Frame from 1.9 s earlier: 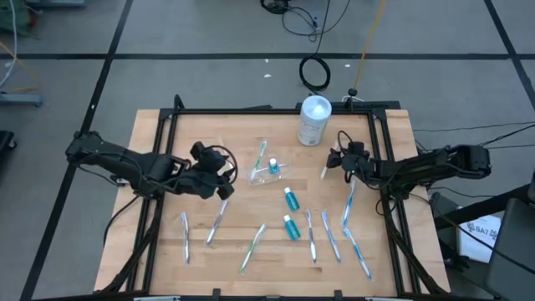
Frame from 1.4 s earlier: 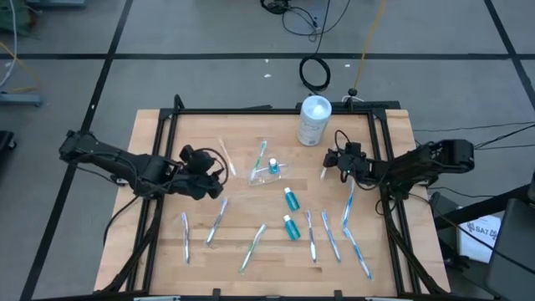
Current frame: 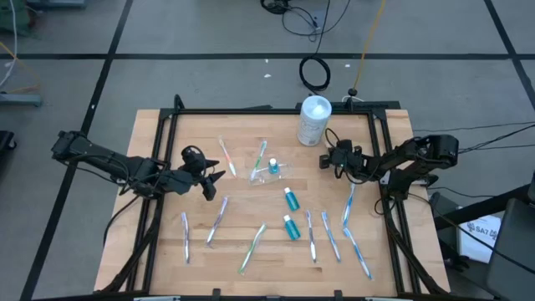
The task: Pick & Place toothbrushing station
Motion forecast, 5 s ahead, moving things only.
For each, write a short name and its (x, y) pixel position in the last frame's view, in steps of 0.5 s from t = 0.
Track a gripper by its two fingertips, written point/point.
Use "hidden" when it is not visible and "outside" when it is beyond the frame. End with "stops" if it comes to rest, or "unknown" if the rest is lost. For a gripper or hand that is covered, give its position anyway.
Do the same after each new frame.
pale pink toothbrush: hidden (335, 154) (334, 155) (330, 156) (322, 161) (313, 165) (298, 163) (282, 160) (274, 149) stops
robot's right gripper: (328, 149)/(328, 149) (329, 143)/(330, 143) (330, 138)/(330, 138) (322, 142)/(322, 142) (317, 146)/(317, 146) (308, 153)/(308, 152) (284, 153)/(284, 152) (275, 148)/(275, 147) (269, 138)/(269, 137) stops

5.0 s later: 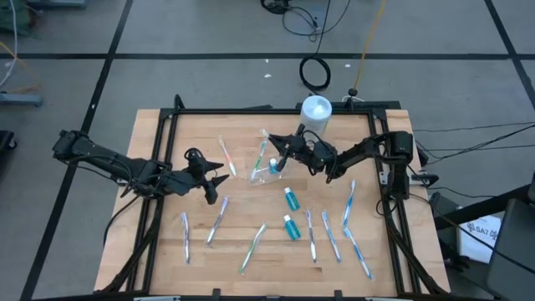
robot's left gripper: (224, 165)/(230, 175) (224, 165)/(230, 175) (225, 165)/(230, 175) (226, 166)/(230, 176) (226, 166)/(231, 177) (226, 166)/(231, 177) (226, 166)/(231, 177) (226, 166)/(231, 177) (226, 167)/(231, 176) (226, 171)/(231, 179) (227, 191)/(230, 198)
robot's right gripper: (269, 136)/(269, 136) (263, 127)/(263, 127) (266, 131)/(267, 130) (269, 131)/(269, 130) (275, 135)/(275, 135) (272, 142)/(276, 139) (271, 151)/(277, 145) (272, 146)/(279, 137) (288, 151)/(295, 142) (300, 171)/(305, 163) (299, 172)/(304, 163)

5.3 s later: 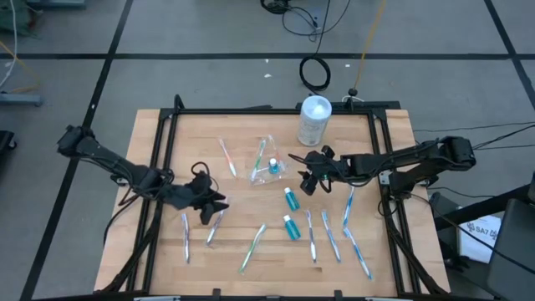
purple toothbrush: (186, 237) (186, 237) (186, 237) (186, 237) (185, 235) (185, 233) (186, 232) (182, 232) (191, 222) (204, 207) (216, 191)
robot's left gripper: (226, 198)/(229, 206) (221, 205)/(225, 213) (204, 221)/(208, 225) (184, 228)/(190, 230) (180, 224)/(187, 225) (175, 219)/(183, 219) (176, 219)/(182, 219) (184, 217)/(184, 217) (197, 209)/(197, 209) (209, 198)/(209, 198) (220, 183)/(221, 183)

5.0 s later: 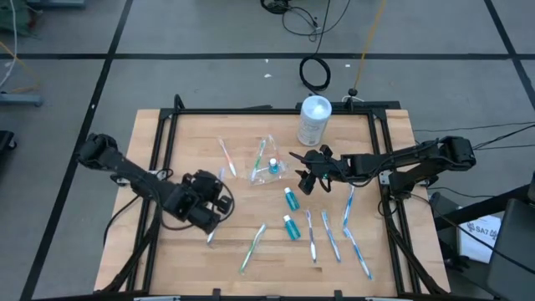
purple toothbrush: (216, 191) (239, 176) (253, 164) (257, 157) (255, 154) (252, 155) (255, 159) (257, 161) stops
robot's left gripper: (220, 183)/(221, 183) (243, 170)/(244, 170) (252, 159)/(253, 160) (261, 149)/(261, 149) (258, 146)/(259, 147) (254, 147)/(254, 147) (259, 153)/(259, 153) (259, 157)/(260, 158) (257, 160)/(259, 162) (257, 160)/(260, 162) (256, 159)/(263, 166)

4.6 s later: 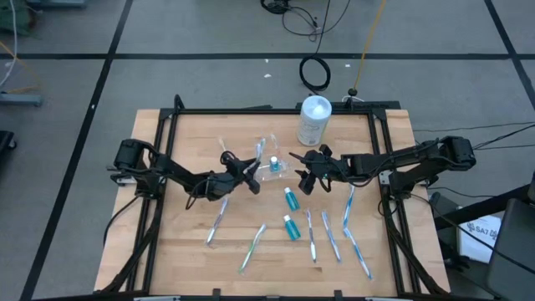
small teal mouthwash bottle: (292, 199) (292, 199) (292, 199) (292, 199) (292, 199) (294, 198) (298, 198) (300, 196) (293, 187) (280, 173) (274, 164)
robot's right gripper: (296, 170)/(301, 162) (296, 170)/(301, 162) (296, 172)/(301, 163) (291, 183)/(295, 175) (287, 190)/(291, 182) (287, 195)/(292, 187) (286, 192)/(291, 185) (288, 191)/(290, 187) (283, 191)/(285, 187) (266, 176)/(267, 171) (262, 162)/(265, 157)

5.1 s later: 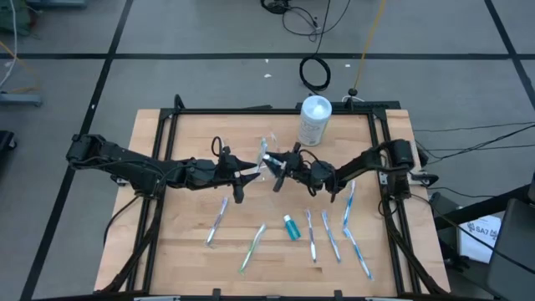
robot's right gripper: (263, 158)/(266, 153) (262, 155)/(264, 151) (261, 158)/(264, 153) (261, 159)/(264, 154) (260, 162)/(264, 154) (268, 165)/(271, 156) (274, 174)/(277, 165) (288, 181)/(292, 173) (319, 180)/(325, 175) (342, 190)/(350, 186) (353, 198)/(361, 196)

